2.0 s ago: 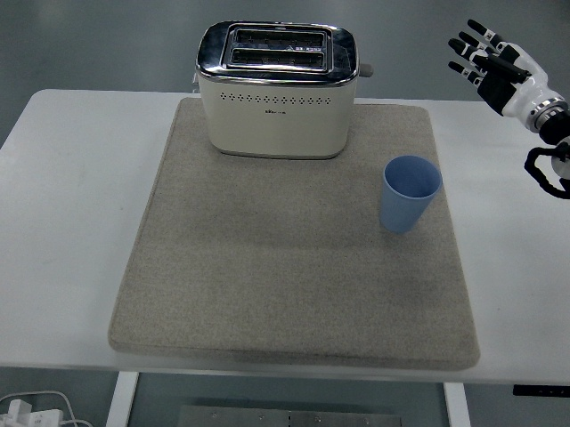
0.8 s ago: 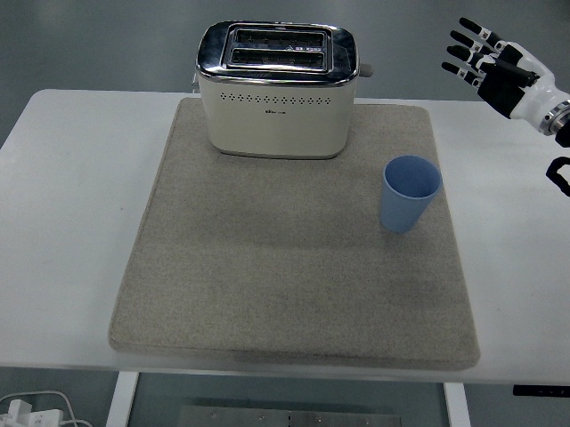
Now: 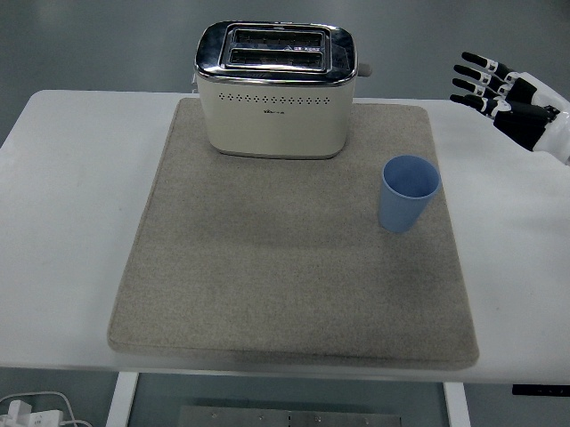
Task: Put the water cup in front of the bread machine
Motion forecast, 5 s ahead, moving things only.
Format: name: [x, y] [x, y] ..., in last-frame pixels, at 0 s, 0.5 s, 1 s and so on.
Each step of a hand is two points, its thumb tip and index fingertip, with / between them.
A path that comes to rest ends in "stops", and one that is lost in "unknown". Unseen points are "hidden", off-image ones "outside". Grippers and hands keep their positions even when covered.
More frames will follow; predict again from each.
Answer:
blue plastic cup: [409, 192] [409, 192] [408, 192] [407, 193] [402, 195] stops
black and white robot hand: [464, 100]/[462, 55] [457, 141]/[452, 88] [449, 170]/[441, 111] [428, 193]/[417, 133] [404, 206]/[394, 147] [391, 201]/[385, 141] [388, 198]/[382, 138] [384, 200]/[377, 140] [389, 192]/[382, 132] [399, 194]/[392, 133] [396, 209]/[387, 149]

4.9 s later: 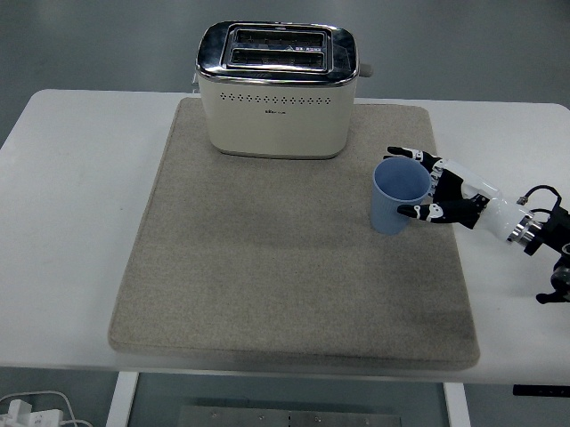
blue plastic cup: [399, 194] [399, 194] [399, 193] [397, 194] [396, 194] [395, 194] [396, 192] [397, 190] [394, 178] [366, 168] [316, 170]
black and white robot hand: [397, 209]/[387, 149] [391, 208]/[384, 148] [392, 202]/[385, 141] [386, 204]/[379, 143] [382, 205]/[376, 144] [381, 206]/[374, 146] [382, 203]/[374, 148] [384, 198]/[376, 155] [380, 184]/[377, 152] [352, 173]/[355, 147] [301, 176]/[305, 150]

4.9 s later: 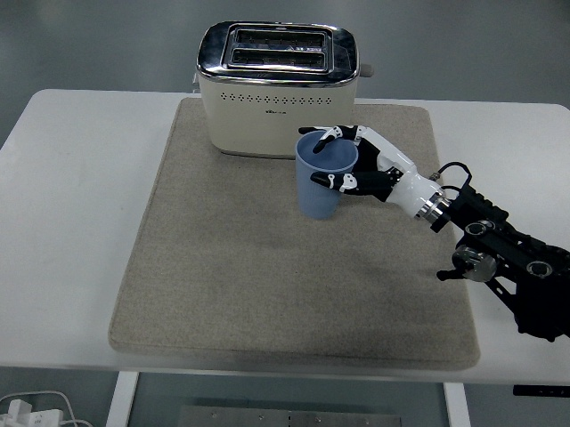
blue plastic cup: [324, 172] [284, 164] [266, 157] [275, 157] [279, 166] [286, 171] [289, 176] stops
black and white robot hand: [311, 177]/[314, 151] [266, 174]/[270, 147] [244, 169]/[250, 141] [252, 168]/[259, 141] [257, 177]/[264, 151] [263, 182]/[270, 157] [265, 186]/[273, 161] [265, 185]/[273, 160] [265, 186]/[268, 145] [265, 186]/[269, 139] [266, 186]/[270, 139]

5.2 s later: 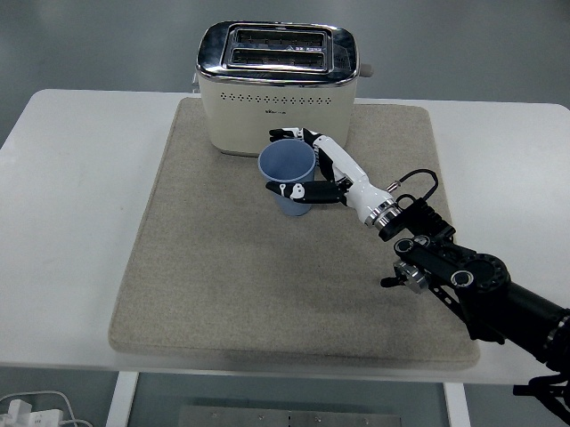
blue plastic cup: [289, 176] [288, 176] [288, 174] [289, 175] [290, 176] [290, 177] [288, 177] [287, 176] [287, 178] [297, 176] [302, 176]
black and white robot hand: [266, 186]/[271, 139] [264, 186]/[272, 121] [265, 187]/[273, 123] [266, 186]/[275, 124] [267, 186]/[277, 125] [267, 186]/[277, 126] [265, 186]/[272, 126] [263, 182]/[271, 120] [264, 183]/[271, 122] [279, 182]/[286, 122] [287, 184]/[292, 125]

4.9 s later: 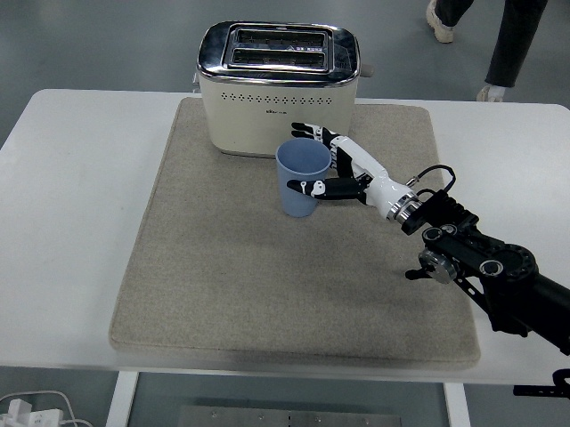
black and white robot hand: [287, 183]/[292, 125] [288, 185]/[291, 125] [297, 183]/[299, 124] [297, 187]/[297, 127] [304, 185]/[304, 126] [312, 189]/[309, 129] [322, 185]/[319, 126] [346, 169]/[345, 111] [381, 138]/[389, 86] [401, 105]/[418, 63] [416, 101]/[413, 61]

